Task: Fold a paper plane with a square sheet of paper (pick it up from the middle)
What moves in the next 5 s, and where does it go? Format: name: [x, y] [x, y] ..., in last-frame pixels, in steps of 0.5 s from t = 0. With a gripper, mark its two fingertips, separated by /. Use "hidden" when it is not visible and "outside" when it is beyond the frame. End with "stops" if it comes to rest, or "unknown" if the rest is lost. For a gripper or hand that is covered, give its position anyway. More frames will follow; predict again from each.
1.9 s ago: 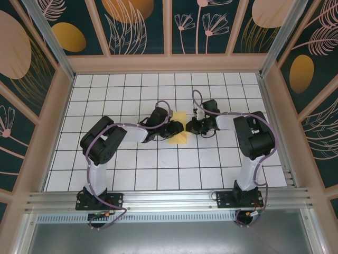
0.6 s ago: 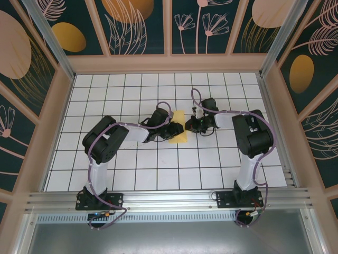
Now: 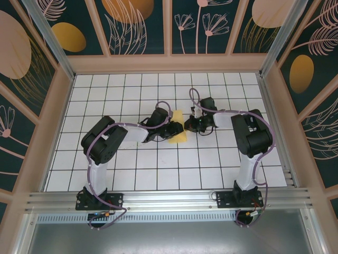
robot's left gripper: [180, 132]/[183, 130] [179, 131]/[183, 129] [178, 131]/[181, 130] [178, 131]/[181, 129] [178, 129]/[182, 128] [178, 131]/[181, 130] [178, 132]/[181, 131] [177, 132]/[179, 131] [177, 132]/[178, 131] [176, 129]/[178, 128] [171, 128]/[173, 127]
robot's right gripper: [184, 128]/[184, 128] [184, 128]/[184, 128] [183, 129]/[183, 129] [183, 129]/[183, 129] [183, 128]/[183, 128] [183, 128]/[183, 128] [183, 128]/[183, 128] [183, 120]/[185, 121] [182, 127]/[183, 127] [180, 128]/[181, 129] [178, 130]/[179, 130]

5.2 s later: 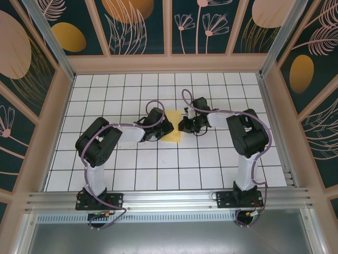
robot's right gripper: [178, 130]/[179, 130] [179, 126]/[181, 127] [179, 125]/[180, 125] [175, 132]/[176, 132] [175, 137]/[175, 137] [176, 140]/[176, 140] [177, 140]/[177, 140] stops

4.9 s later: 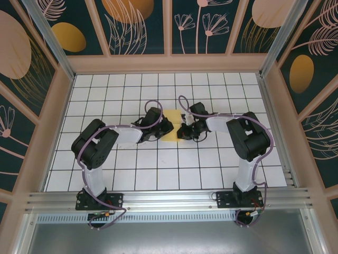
robot's left gripper: [171, 128]/[172, 127] [175, 131]/[176, 130] [173, 133]/[173, 133] [166, 127]/[167, 126] [162, 123]/[163, 123] [164, 115]/[165, 115] [168, 126]/[169, 126] [168, 126]/[168, 126] [168, 126]/[168, 126] [167, 127]/[168, 127] [167, 126]/[170, 125]
robot's right gripper: [177, 138]/[178, 138] [178, 138]/[178, 138] [178, 138]/[178, 138] [178, 139]/[179, 139] [178, 139]/[179, 139] [178, 138]/[178, 138] [178, 138]/[178, 138] [173, 132]/[173, 132] [172, 133]/[172, 133] [179, 141]/[179, 141] [183, 132]/[184, 133]

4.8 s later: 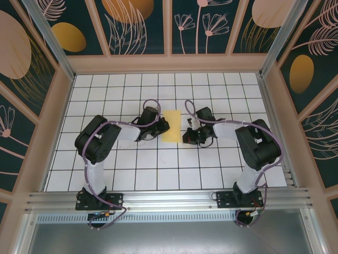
yellow folded paper: [171, 126] [171, 126] [172, 125] [172, 124] [171, 123] [160, 113] [136, 98] [143, 103] [153, 107] [159, 116] [162, 119]
robot's left gripper: [168, 127]/[168, 127] [165, 123]/[169, 121] [165, 129]/[169, 127] [167, 131]/[171, 128] [172, 127]/[173, 126] [160, 111]/[160, 111] [144, 108]/[144, 108] [152, 118]/[152, 118] [157, 121]/[160, 122] [162, 112]/[174, 112] [127, 123]/[142, 115]
robot's right gripper: [183, 142]/[183, 142] [179, 123]/[182, 124] [179, 126]/[180, 127] [182, 125]/[182, 125] [182, 124]/[183, 125] [194, 105]/[203, 109] [210, 108]/[219, 114] [216, 111]/[225, 118] [216, 111]/[225, 119] [209, 107]/[218, 114] [162, 112]/[166, 113]

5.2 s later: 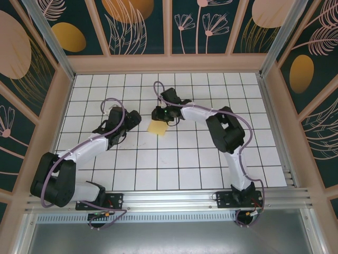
yellow folded paper: [162, 119] [164, 121] [167, 122] [170, 123] [170, 123] [170, 123] [170, 123] [170, 126] [169, 130] [167, 128] [166, 127]
robot's left gripper: [122, 126]/[136, 116] [124, 128]/[137, 118] [144, 122]/[151, 117] [164, 121]/[168, 119] [164, 123]/[167, 122] [163, 125]/[167, 123] [163, 125]/[167, 123] [166, 116]/[170, 114] [164, 122]/[167, 121] [163, 122]/[167, 121] [159, 118]/[162, 117]
robot's right gripper: [153, 117]/[157, 118] [153, 125]/[156, 124] [170, 125]/[176, 125] [179, 127]/[186, 131] [177, 132]/[183, 136] [174, 136]/[179, 139] [176, 133]/[176, 134] [179, 139]/[179, 139] [177, 136]/[177, 136] [168, 131]/[169, 131] [168, 131]/[168, 131]

